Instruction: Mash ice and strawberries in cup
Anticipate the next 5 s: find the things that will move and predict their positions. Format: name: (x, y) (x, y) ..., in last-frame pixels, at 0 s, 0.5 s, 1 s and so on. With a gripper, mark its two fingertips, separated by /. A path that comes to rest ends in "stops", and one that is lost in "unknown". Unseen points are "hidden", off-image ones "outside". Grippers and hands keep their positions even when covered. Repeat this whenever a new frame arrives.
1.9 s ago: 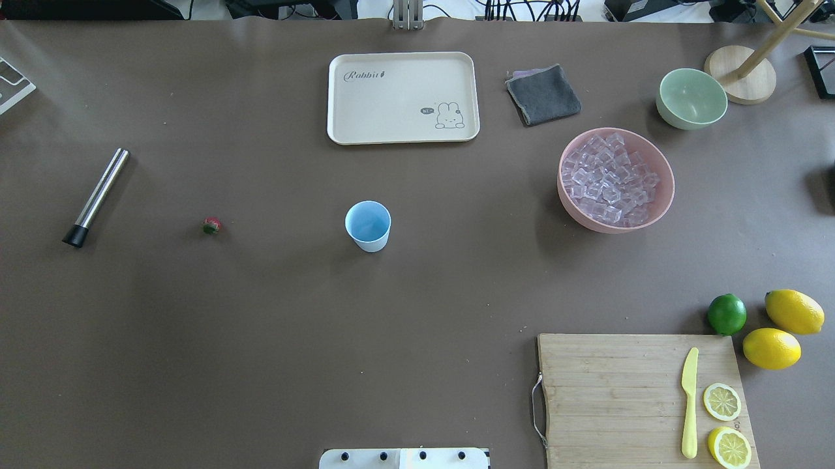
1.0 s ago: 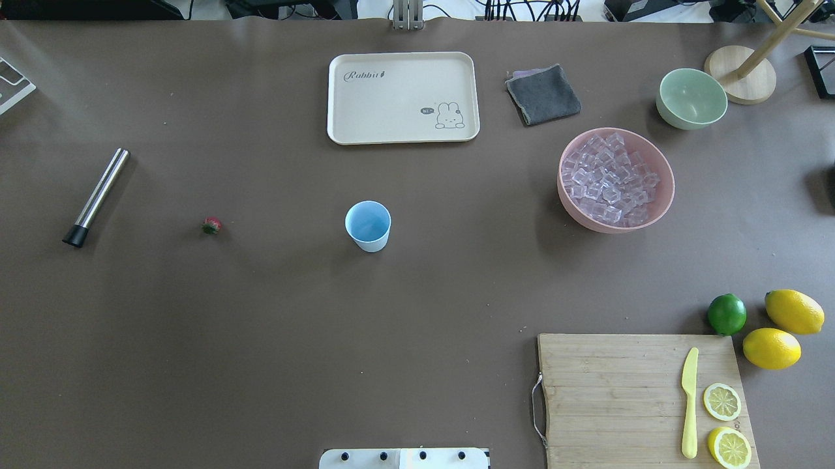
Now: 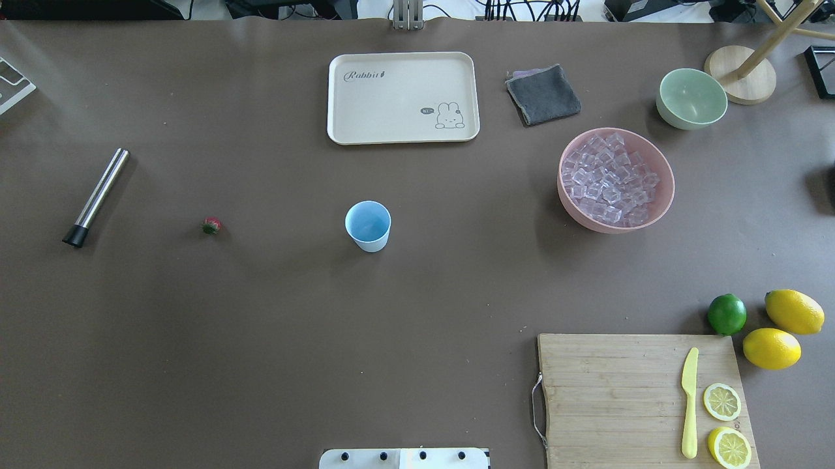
robot's right gripper: outside outside (826, 98)/outside (727, 102)/(776, 98) (690, 115)/(737, 108) (628, 121)/(676, 118) (606, 135)/(654, 132) (598, 142)/(645, 139) (592, 147)/(639, 142) stops

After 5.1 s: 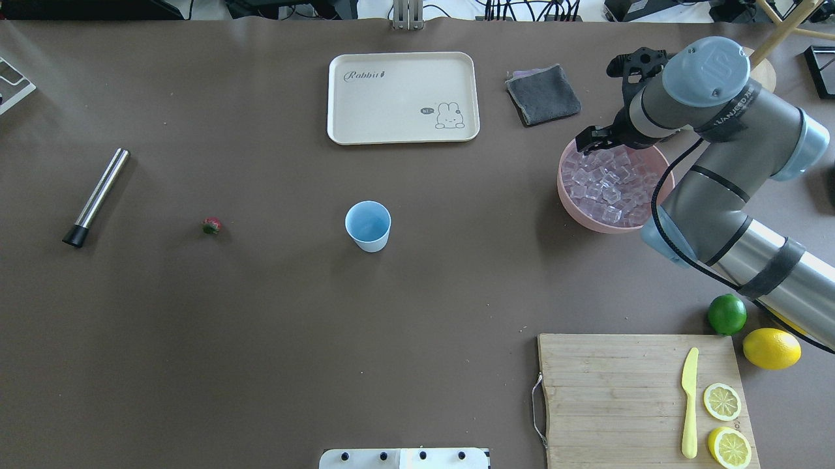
clear ice cube: (596, 142) (596, 142) (594, 143) (594, 143) (595, 140) (600, 134) (605, 128) hidden hidden hidden hidden
robot's right gripper: (586, 149)/(632, 144) (585, 149)/(629, 144) (590, 146)/(626, 142) (592, 145)/(620, 142) (593, 144)/(616, 141) (592, 142)/(616, 139) (598, 126)/(622, 124) (576, 106)/(602, 105) (487, 106)/(515, 108) (384, 147)/(412, 151) (351, 194)/(378, 196)

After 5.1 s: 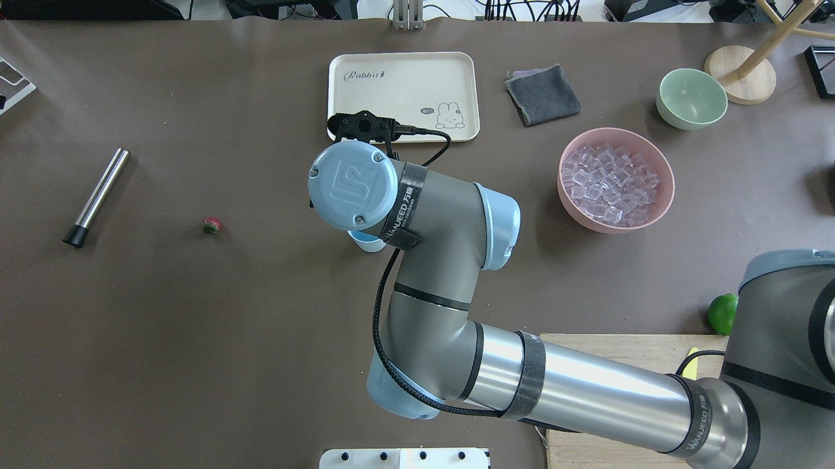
robot's right gripper: (349, 203)/(377, 205) (348, 217)/(375, 218) (352, 216)/(378, 217) (354, 214)/(380, 215) (348, 210)/(383, 212) (342, 191)/(395, 194) (371, 151)/(425, 152) (412, 130)/(465, 130) (464, 94)/(518, 89) (522, 83)/(574, 72) (580, 103)/(627, 90)

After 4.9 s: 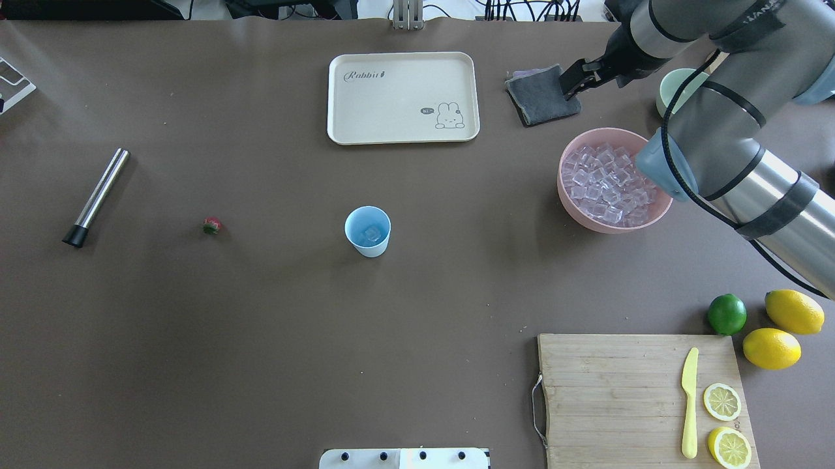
robot's right gripper: (566, 95)/(615, 83) (602, 119)/(647, 105) (611, 126)/(655, 111) (617, 131)/(661, 116) (622, 136)/(666, 120) (636, 145)/(678, 128) (645, 151)/(687, 136) (623, 141)/(666, 129) (592, 156)/(634, 146) (594, 169)/(636, 157) (595, 177)/(636, 163)

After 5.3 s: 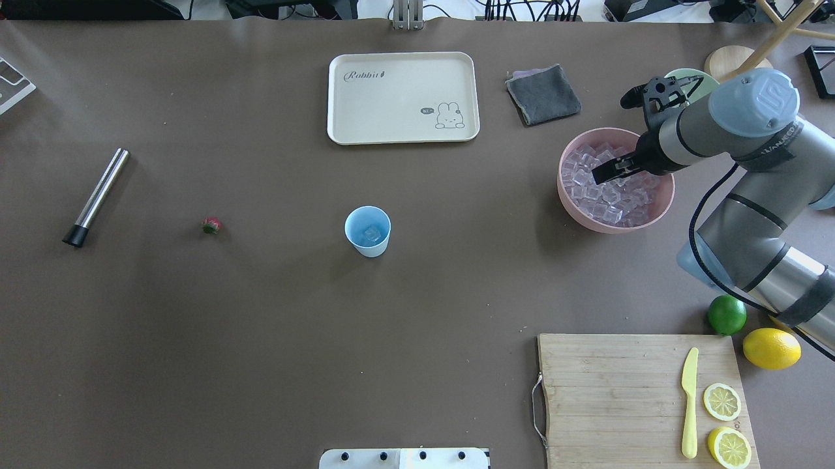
clear ice cube: (608, 180) (608, 180) (607, 180) (605, 179) (604, 173) (496, 171) (388, 168) (326, 167) hidden hidden hidden
robot's right gripper: (597, 179)/(638, 165) (601, 182)/(643, 168) (600, 183)/(639, 170) (604, 180)/(627, 172) (602, 175)/(624, 168) (562, 141)/(588, 136) (422, 145)/(452, 146) (343, 191)/(372, 192) (346, 204)/(373, 204) (346, 216)/(373, 216) (347, 208)/(374, 209)

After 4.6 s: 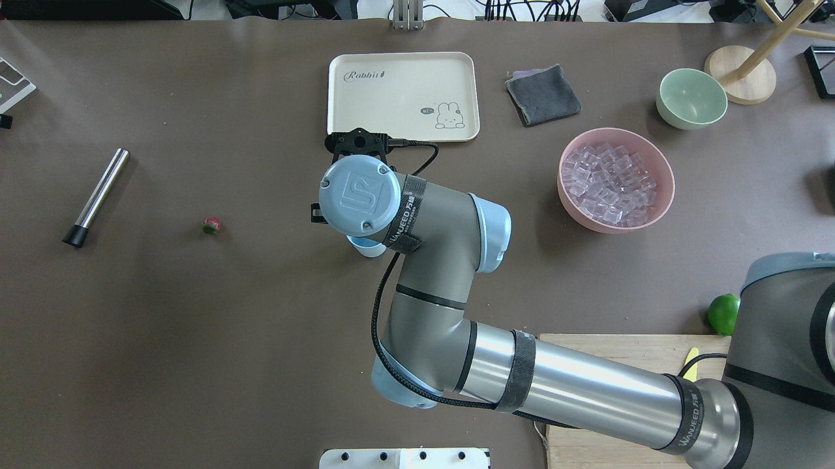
robot's left gripper: outside/(3, 123) outside/(3, 124) outside/(4, 123) outside/(4, 122) outside/(30, 113) (66, 130)/(110, 138) (160, 183)/(203, 190) (190, 199)/(233, 205) (190, 215)/(233, 222) (197, 223)/(235, 229) (205, 223)/(227, 225)
robot's right gripper: (346, 216)/(373, 216) (347, 208)/(374, 208) (350, 210)/(377, 210) (343, 213)/(394, 213) (363, 187)/(416, 188) (509, 133)/(561, 128) (662, 94)/(710, 81) (737, 89)/(779, 74) stops

